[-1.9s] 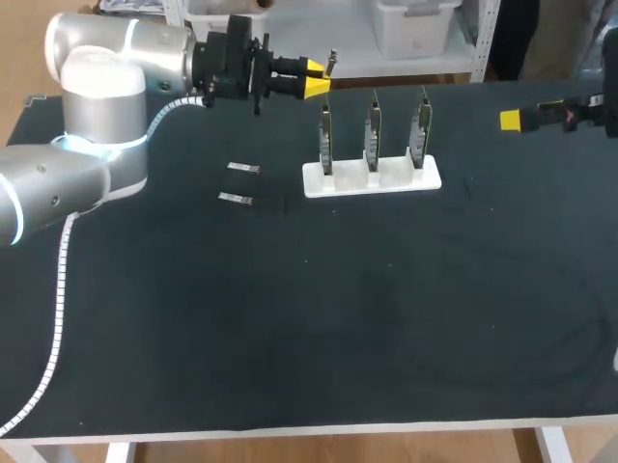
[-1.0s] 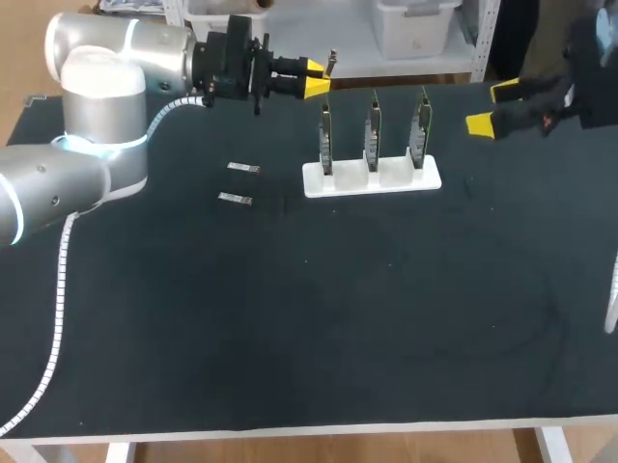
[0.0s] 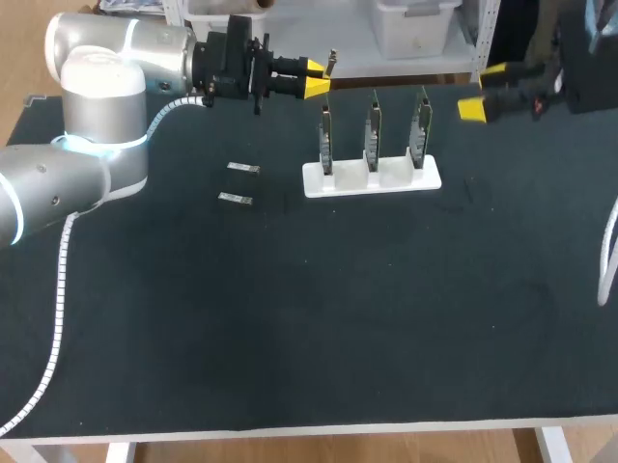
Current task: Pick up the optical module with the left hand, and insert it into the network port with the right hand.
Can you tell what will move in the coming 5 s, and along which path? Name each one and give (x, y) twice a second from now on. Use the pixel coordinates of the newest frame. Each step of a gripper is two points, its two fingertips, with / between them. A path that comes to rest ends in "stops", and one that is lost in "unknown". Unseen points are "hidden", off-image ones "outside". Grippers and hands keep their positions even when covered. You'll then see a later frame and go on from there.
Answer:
robot's right gripper: (462, 111)/(481, 84) (426, 88)/(437, 45) (396, 77)/(403, 34) (396, 76)/(403, 34) (371, 77)/(373, 31) (352, 76)/(350, 30) (338, 78)/(331, 33) (337, 73)/(329, 30) stops

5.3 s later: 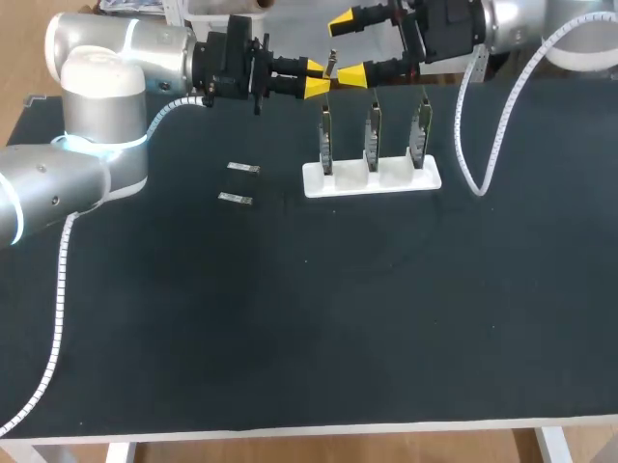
robot's right gripper: (338, 73)/(330, 29) (338, 73)/(330, 29) (337, 71)/(328, 27) (331, 81)/(319, 38) (334, 75)/(321, 31) (334, 74)/(322, 30) (334, 74)/(322, 30) (329, 76)/(317, 32) (326, 78)/(314, 34) (326, 78)/(314, 34) (322, 65)/(317, 45)

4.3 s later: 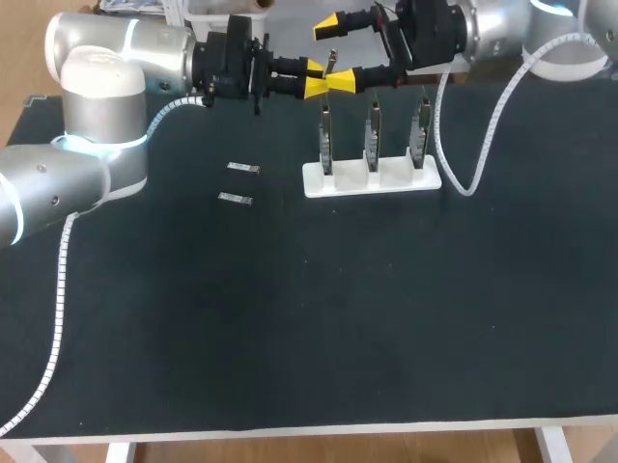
robot's left gripper: (329, 77)/(329, 83) (329, 77)/(329, 83) (330, 77)/(329, 83) (330, 77)/(329, 83) (330, 65)/(328, 95) (331, 58)/(328, 102) (330, 64)/(326, 107) (320, 66)/(314, 105) (307, 72)/(303, 111) (304, 71)/(301, 111) (299, 71)/(297, 111)
robot's right gripper: (326, 78)/(314, 34) (324, 72)/(315, 39) (321, 60)/(319, 50) stops

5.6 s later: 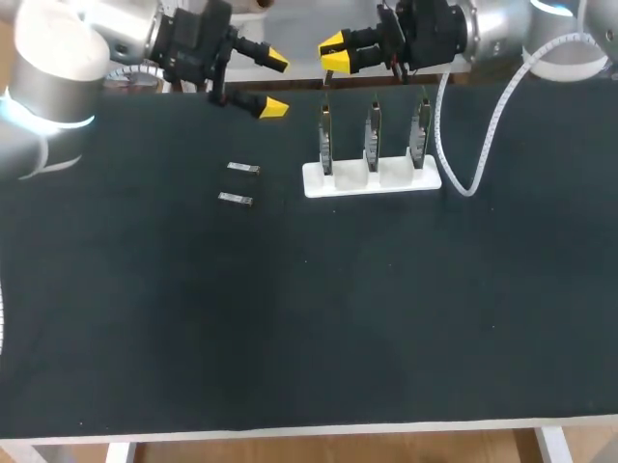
small silver optical module: (330, 68) (330, 68) (329, 77) (326, 83) (326, 84) (328, 87) (329, 89) (326, 90) stops
robot's right gripper: (321, 59)/(319, 52) (321, 59)/(319, 52) (323, 69)/(321, 62) (320, 75)/(318, 69) (319, 78)/(316, 72) (321, 83)/(318, 77) (323, 83)/(321, 77) (319, 84)/(316, 78) (317, 86)/(314, 80) stops

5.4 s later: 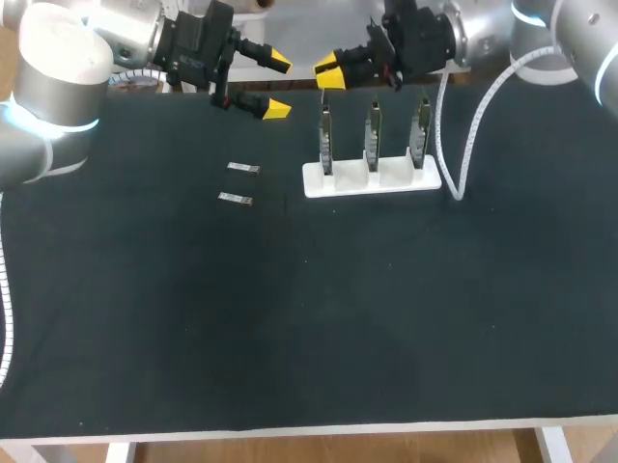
small silver optical module: (323, 86) (323, 89) (323, 91) (323, 96) (324, 101) (324, 108) stops
robot's right gripper: (316, 79)/(314, 73) (318, 83)/(316, 77) (317, 85)/(315, 80) (315, 90)/(313, 85) (314, 94)/(312, 89) (318, 104)/(308, 79) (320, 109)/(307, 75) (321, 98)/(307, 61) (323, 90)/(310, 57) (318, 76)/(315, 70) (319, 76)/(319, 75)

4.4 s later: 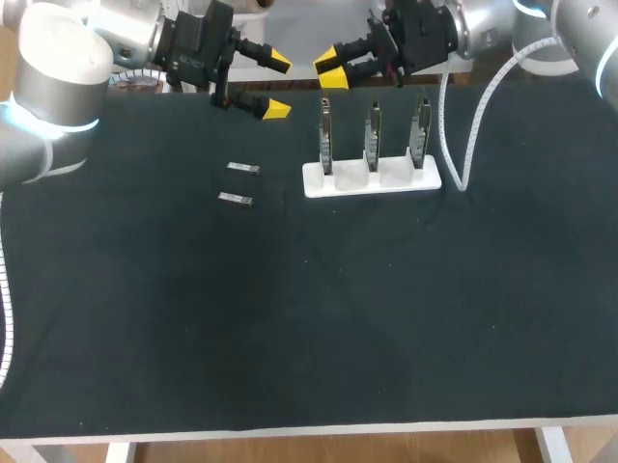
robot's right gripper: (319, 79)/(314, 68) (317, 74)/(317, 74) (317, 87)/(317, 86) (321, 92)/(321, 92) (320, 94)/(320, 94) (321, 94)/(321, 93) (322, 97)/(322, 96) (320, 97)/(320, 97) (317, 82)/(317, 82) (321, 68)/(321, 68) (335, 65)/(335, 64)

